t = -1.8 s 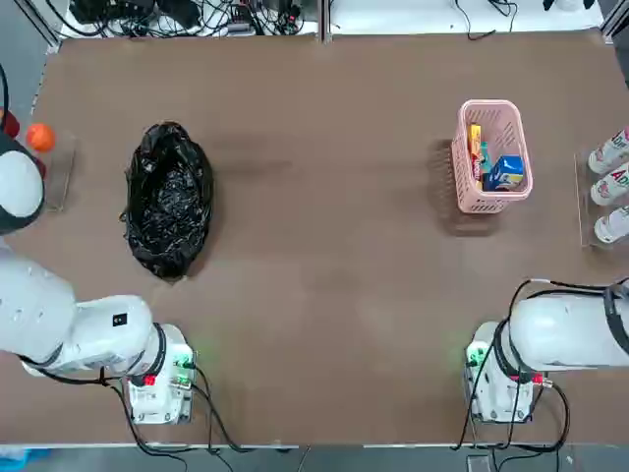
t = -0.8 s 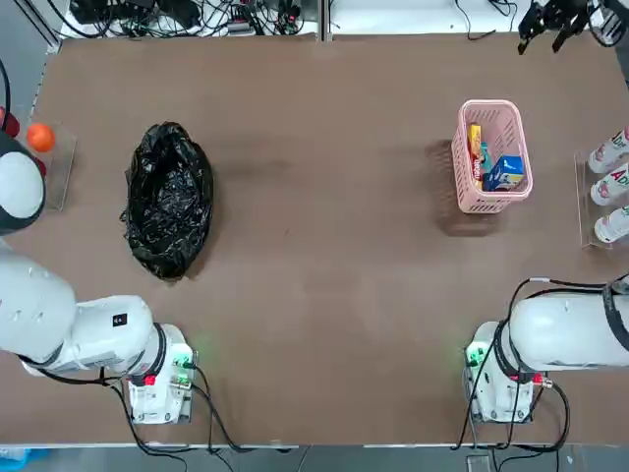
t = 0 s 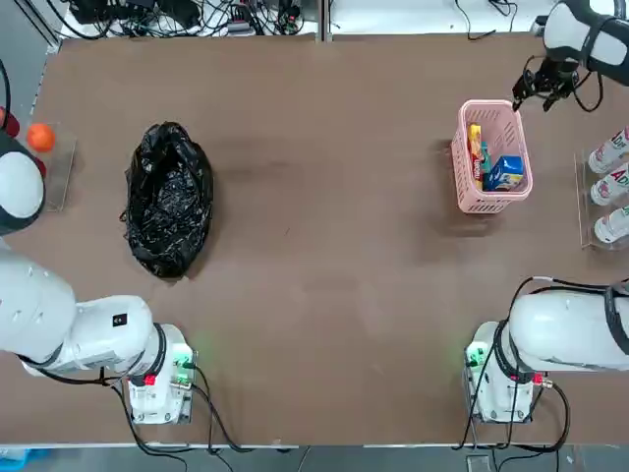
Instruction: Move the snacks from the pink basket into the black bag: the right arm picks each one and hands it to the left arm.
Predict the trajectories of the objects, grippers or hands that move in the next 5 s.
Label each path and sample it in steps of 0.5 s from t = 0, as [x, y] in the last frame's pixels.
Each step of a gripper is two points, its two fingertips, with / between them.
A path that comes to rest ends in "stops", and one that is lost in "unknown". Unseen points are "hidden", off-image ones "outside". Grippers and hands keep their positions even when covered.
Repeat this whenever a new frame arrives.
left gripper: outside outside [102, 28]/[124, 10] [103, 27]/[125, 9] [105, 26]/[127, 8] [107, 25]/[129, 7] [109, 25]/[131, 7] [112, 25]/[134, 7] stops
right gripper: [515, 110]/[546, 110] [514, 131]/[545, 132] [512, 148]/[542, 150] [507, 157]/[536, 159] [501, 162]/[529, 165] [497, 165]/[524, 168] [496, 164]/[523, 167] [495, 165]/[522, 168] [496, 166]/[522, 169] [498, 166]/[522, 169] [501, 165]/[518, 169]

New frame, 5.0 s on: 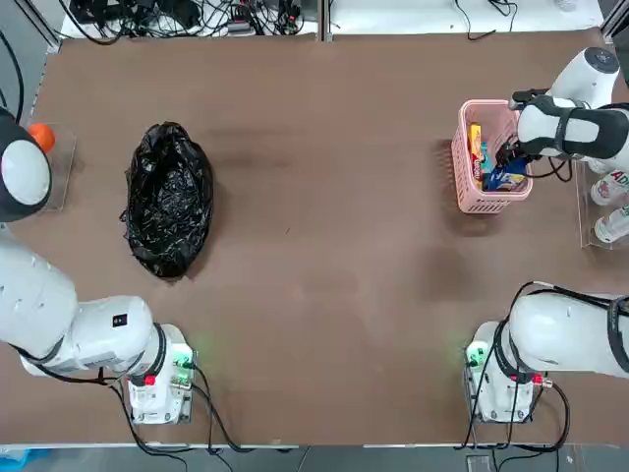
blue Oreo box: [504, 176] [504, 175] [509, 158] [513, 140] [518, 123] [500, 105] [451, 98] [399, 86] [354, 71] [321, 62] [302, 57]
left gripper: [117, 27]/[139, 8] [117, 27]/[139, 8] [118, 27]/[140, 8] [119, 27]/[141, 8] [120, 27]/[142, 8] [142, 30]/[162, 8] [177, 37]/[192, 12] [215, 47]/[228, 17] [238, 54]/[250, 22] [237, 58]/[251, 25] [236, 64]/[252, 30]
right gripper: [501, 165]/[518, 169] [502, 165]/[517, 169] [509, 144]/[524, 146] [515, 123]/[531, 123] [522, 101]/[538, 99] [509, 81]/[524, 82] [464, 74]/[478, 80] [413, 62]/[425, 75] [370, 48]/[381, 66] [338, 39]/[349, 60] [319, 33]/[330, 57]

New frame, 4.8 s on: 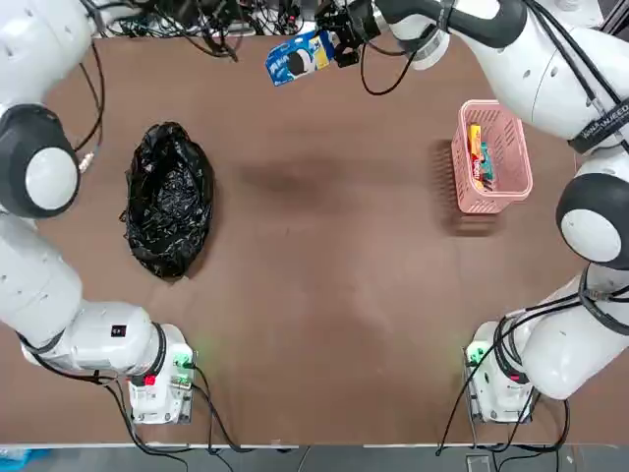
blue Oreo box: [302, 57] [302, 57] [302, 57] [297, 59] [292, 62] [288, 63] [286, 63] [272, 62] [229, 89] [186, 130] [161, 158]
left gripper: [237, 61]/[252, 27] [235, 69]/[252, 35] [242, 75]/[258, 42] [256, 75]/[267, 44] [262, 73]/[273, 43] [271, 77]/[281, 48] [275, 76]/[277, 56] [261, 76]/[264, 55] [216, 98]/[223, 81] [171, 132]/[185, 118] [146, 162]/[161, 147]
right gripper: [318, 33]/[330, 57] [319, 33]/[331, 57] [318, 34]/[330, 57] [314, 35]/[326, 59] [309, 37]/[321, 61] [304, 38]/[318, 64] [299, 32]/[316, 67] [294, 23]/[312, 70] [316, 30]/[339, 67] [356, 43]/[382, 61] [412, 58]/[441, 61]

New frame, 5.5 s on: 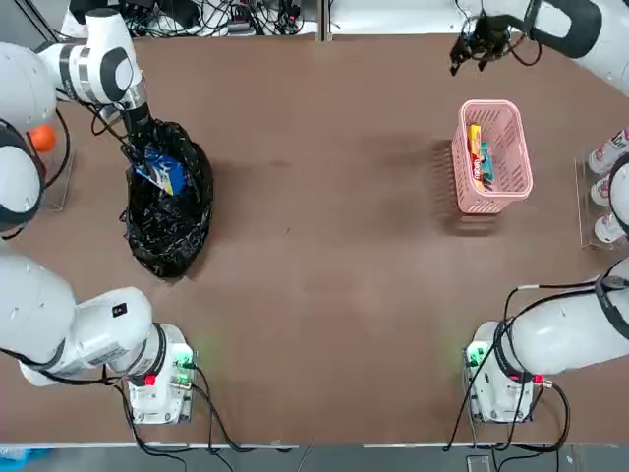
left gripper: [144, 172]/[159, 157] [147, 164]/[163, 151] [142, 158]/[166, 144] [139, 145]/[168, 128] [137, 97]/[165, 77] [123, 59]/[151, 39] outside outside outside outside outside
right gripper: [453, 75]/[482, 70] [467, 103]/[494, 99] [477, 121]/[504, 117] [485, 137]/[512, 133] [486, 145]/[512, 142] [484, 153]/[509, 150] [479, 158]/[503, 157] [473, 162]/[496, 163] [471, 163]/[492, 166] stops

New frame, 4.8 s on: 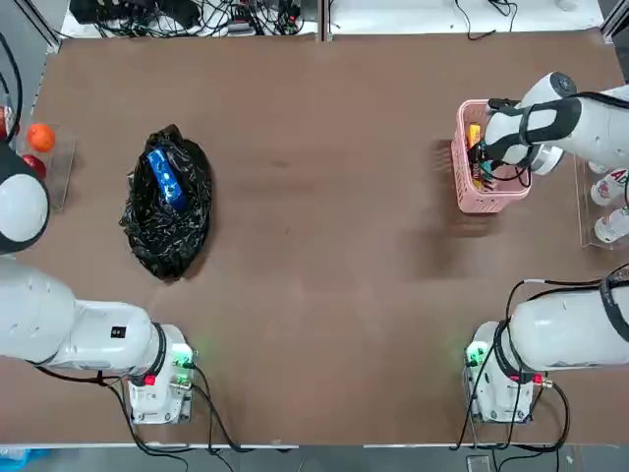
yellow wafer box: [476, 158] [476, 158] [476, 158] [476, 158] [476, 158] [477, 158] [478, 158] [478, 158] [478, 156] [482, 151] [487, 146]
right gripper: [471, 165]/[489, 169] [471, 165]/[489, 169] [472, 165]/[487, 169] [472, 165]/[485, 169] [472, 165]/[484, 167] [473, 164]/[482, 166] [473, 163]/[482, 164] [473, 162]/[482, 163] [473, 159]/[482, 160] [478, 152]/[486, 151] [486, 145]/[492, 142]

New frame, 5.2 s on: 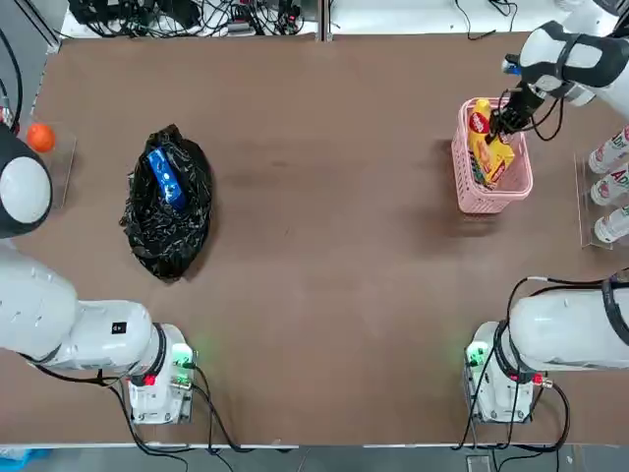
yellow wafer box: [488, 144] [496, 139] [499, 141] [502, 146] [505, 151] [510, 148] [509, 134] [476, 120] [425, 101] [367, 82] [332, 70]
left gripper: outside outside outside outside outside outside outside outside [156, 33]/[170, 7] [164, 38]/[177, 10] [169, 41]/[182, 12]
right gripper: [488, 142]/[494, 138] [496, 138]/[502, 134] [498, 139]/[504, 134] [501, 144]/[507, 139] [504, 148]/[510, 144] [510, 145]/[515, 140] [509, 130]/[514, 125] [477, 116]/[483, 111] [428, 97]/[434, 93] [370, 77]/[376, 72] [335, 65]/[341, 60]

